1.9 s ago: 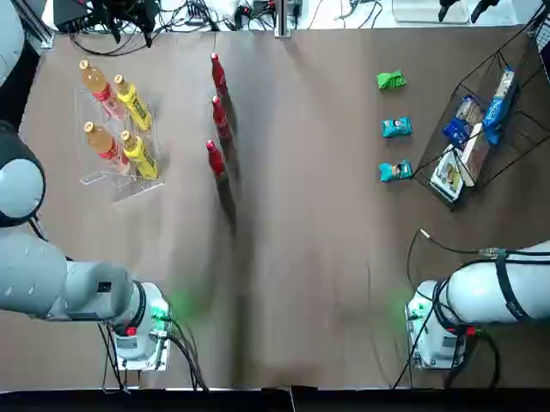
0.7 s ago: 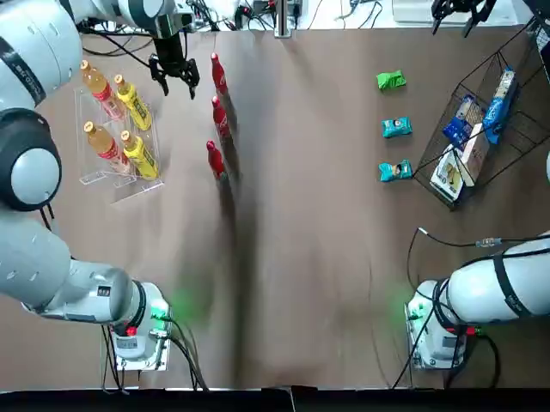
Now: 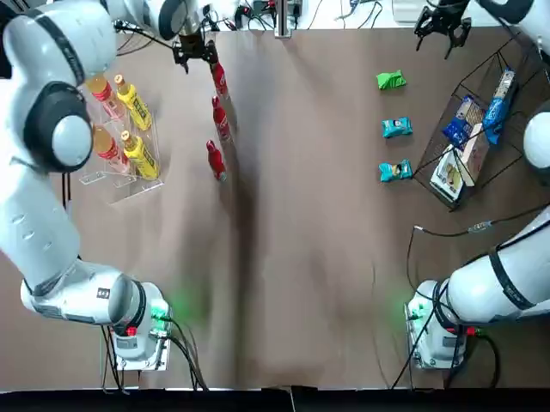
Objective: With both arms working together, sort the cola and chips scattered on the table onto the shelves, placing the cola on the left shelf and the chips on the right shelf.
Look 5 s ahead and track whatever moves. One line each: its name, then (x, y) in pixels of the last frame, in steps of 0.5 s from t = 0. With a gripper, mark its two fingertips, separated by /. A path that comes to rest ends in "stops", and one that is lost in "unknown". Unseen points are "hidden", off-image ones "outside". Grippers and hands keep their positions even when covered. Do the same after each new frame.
red cola bottle: (219, 76) (219, 76) (219, 76) (218, 75) (217, 75) (214, 75) (178, 78) (139, 84) (97, 92) (58, 102) (64, 125)
green snack packet: (391, 80) (391, 80) (391, 80) (391, 80) (390, 81) (393, 79) (435, 49) (457, 33) hidden hidden hidden
left gripper: (187, 73)/(213, 70) (202, 65)/(223, 61) (205, 64)/(223, 60) (206, 63)/(220, 60) (207, 63)/(218, 59) (206, 61)/(213, 59) (169, 54)/(178, 52) (127, 53)/(137, 51) (81, 59)/(91, 58) (38, 67)/(49, 65) (46, 97)/(57, 94)
right gripper: (417, 51)/(446, 58) (397, 52)/(418, 67) (394, 58)/(404, 74) (393, 66)/(402, 78) (393, 74)/(399, 83) (396, 79)/(400, 84) (437, 43)/(443, 48) (460, 23)/(466, 28) outside outside outside

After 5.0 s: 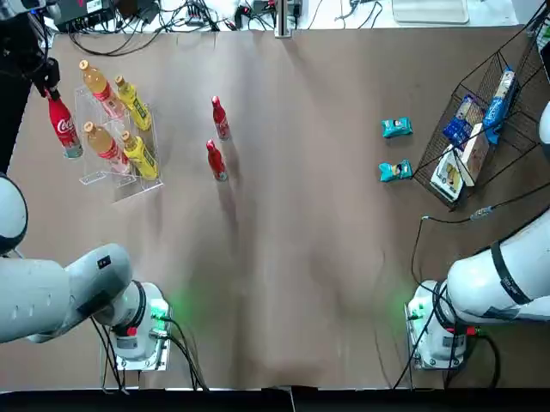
red cola bottle: (64, 125) (72, 138) (72, 142) (78, 146) (81, 147) (80, 148) (77, 152) stops
teal snack packet: (397, 127) (397, 127) (397, 127) (397, 127) (397, 127) (397, 127) (399, 124) (401, 117) (409, 94) (439, 63) (491, 43)
left gripper: (46, 97)/(57, 94) (54, 111)/(65, 109) (55, 118)/(64, 115) (59, 122)/(69, 119) (62, 124)/(71, 121) (61, 127)/(70, 124) (48, 111)/(70, 115) (54, 75)/(85, 81) (119, 73)/(147, 75) (173, 92)/(199, 92) (196, 104)/(218, 102)
right gripper: outside (546, 41)/(548, 47) (484, 48)/(498, 55) (428, 77)/(442, 87) (402, 111)/(411, 120) (394, 124)/(401, 133) (397, 121)/(401, 129) (399, 115)/(402, 121) (407, 92)/(410, 98) (438, 59)/(442, 65) (490, 36)/(495, 41)

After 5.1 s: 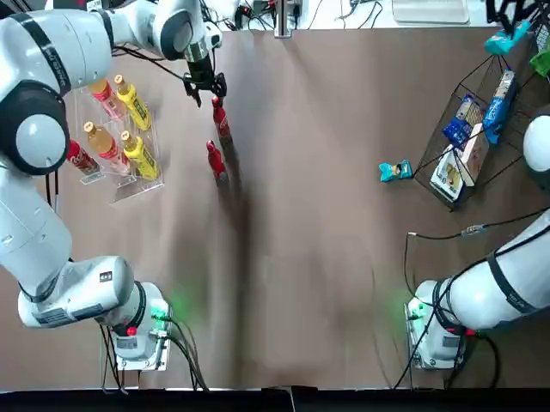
red cola bottle: (221, 119) (221, 119) (221, 119) (190, 110) (155, 99) (121, 91) (95, 97) (78, 104) (76, 113) (74, 122) (72, 126)
teal snack packet: (507, 39) (536, 47) (537, 58) (535, 66) (532, 72) (530, 77) hidden hidden hidden hidden hidden
left gripper: (199, 106)/(221, 104) (209, 109)/(225, 106) (212, 108)/(221, 105) (181, 93)/(190, 91) (145, 76)/(155, 74) (110, 64)/(121, 62) (80, 72)/(91, 70) (59, 81)/(70, 78) (58, 93)/(69, 89) (57, 84)/(77, 85) (87, 77)/(116, 82)
right gripper: (505, 31)/(511, 36) (531, 36)/(543, 39) (534, 47)/(545, 51) (533, 49)/(544, 53) (531, 50)/(544, 54) (517, 57)/(531, 60) (455, 85)/(470, 89) (410, 112)/(424, 118) (396, 138)/(408, 144) (391, 161)/(400, 167) (393, 162)/(399, 168)

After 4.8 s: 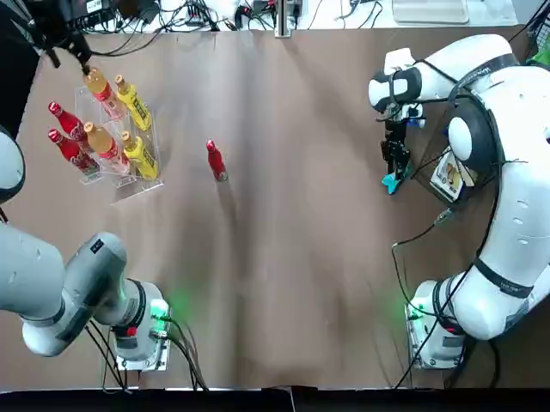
red cola bottle: (217, 161) (217, 161) (217, 161) (217, 161) (217, 161) (217, 161) (217, 161) (205, 148) (179, 118) (151, 89) (115, 79)
teal snack packet: (396, 178) (396, 151) (406, 108) (455, 59) (505, 50) (511, 72) (518, 93) (521, 107) (519, 114) (517, 121) (517, 121)
left gripper: (57, 66)/(88, 71) (131, 93)/(159, 97) (181, 115)/(207, 118) (193, 132)/(217, 133) (200, 143)/(220, 144) (203, 146)/(219, 146) (206, 148)/(217, 148) (195, 134)/(205, 132) (168, 100)/(179, 98) (140, 67)/(152, 64) (100, 53)/(111, 51)
right gripper: (393, 173)/(400, 179) (393, 146)/(399, 152) (403, 102)/(408, 107) (454, 49)/(460, 53) (503, 39)/(510, 43) (509, 62)/(516, 65) (515, 85)/(522, 88) (513, 87)/(527, 91) (501, 67)/(531, 69) (488, 47)/(533, 49) (465, 37)/(504, 45)

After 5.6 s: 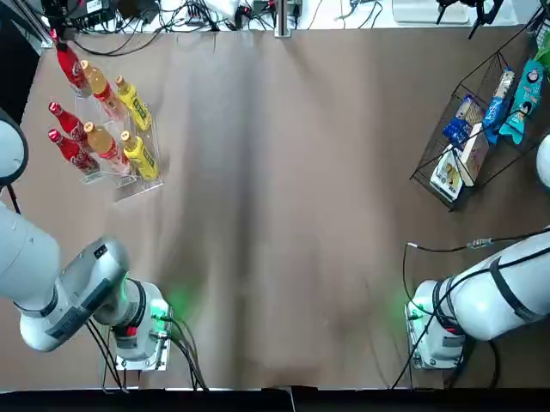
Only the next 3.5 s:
red cola bottle: (71, 66) (65, 72) (72, 85) stops
left gripper: (52, 37)/(63, 35) (43, 48)/(53, 46) (51, 65)/(61, 64) (83, 58)/(99, 62) (115, 50)/(137, 59) (138, 42)/(165, 54) (125, 36)/(153, 41) (115, 30)/(143, 30)
right gripper: (437, 24)/(469, 39) (429, 26)/(461, 33) (421, 28)/(451, 33) (431, 30)/(462, 35) (441, 31)/(473, 36) (449, 32)/(481, 37) (448, 35)/(481, 38) (448, 37)/(480, 39)

